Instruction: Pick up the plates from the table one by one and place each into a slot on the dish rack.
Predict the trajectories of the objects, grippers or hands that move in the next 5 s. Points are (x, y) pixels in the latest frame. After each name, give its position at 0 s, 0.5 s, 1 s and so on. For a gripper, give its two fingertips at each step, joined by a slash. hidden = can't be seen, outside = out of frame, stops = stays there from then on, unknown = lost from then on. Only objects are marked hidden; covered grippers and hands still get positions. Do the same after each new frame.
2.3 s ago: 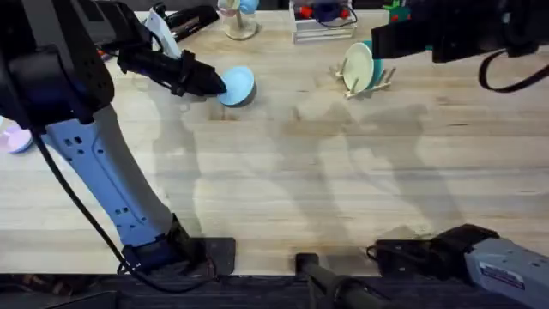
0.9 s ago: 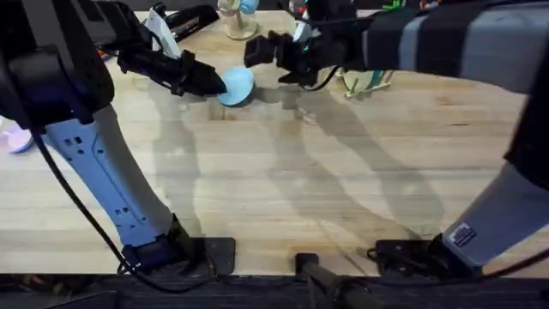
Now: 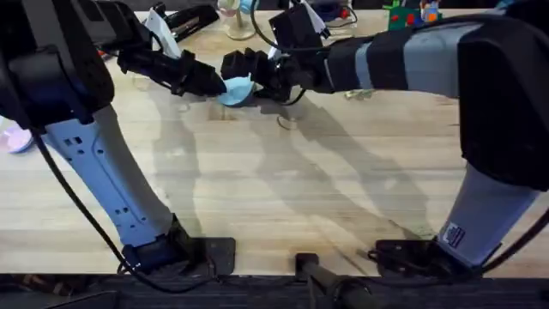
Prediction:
light blue plate: (235, 86) (235, 86) (235, 84) (244, 75) (294, 46) (377, 26) (437, 27) (438, 28) (430, 31) (423, 27) (423, 28)
robot's left gripper: (223, 88)/(224, 88) (223, 88)/(224, 88) (223, 88)/(223, 88) (212, 79)/(212, 79) (175, 45)/(175, 45) (134, 52)/(142, 52) (108, 55)/(169, 58) stops
robot's right gripper: (228, 77)/(256, 92) (235, 78)/(253, 88) (246, 83)/(246, 83) (259, 79)/(259, 79) (296, 42)/(296, 42) (422, 15)/(422, 15) (460, 16)/(460, 16) (460, 19)/(460, 19) (449, 23)/(449, 23) (442, 20)/(442, 20) (441, 21)/(441, 21)

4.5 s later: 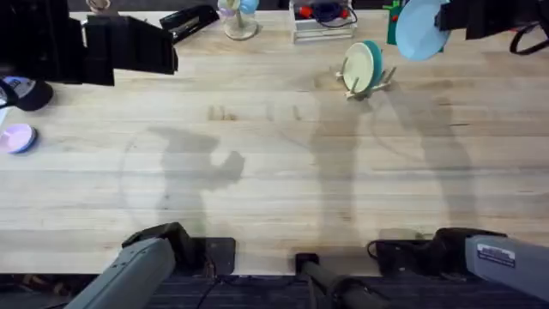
light blue plate: (423, 27) (423, 28) (418, 29) (413, 29) (409, 29) (403, 35) (397, 42) (393, 46) (390, 50) (389, 51) (388, 56)
robot's right gripper: (442, 20)/(442, 20) (441, 21)/(441, 21) (432, 25)/(432, 25) (432, 19)/(432, 19) (425, 24)/(425, 24) (417, 32)/(417, 32) (411, 36)/(412, 36) (408, 39)/(408, 39) (403, 45)/(403, 45) (403, 46)/(403, 46) (401, 50)/(405, 49)

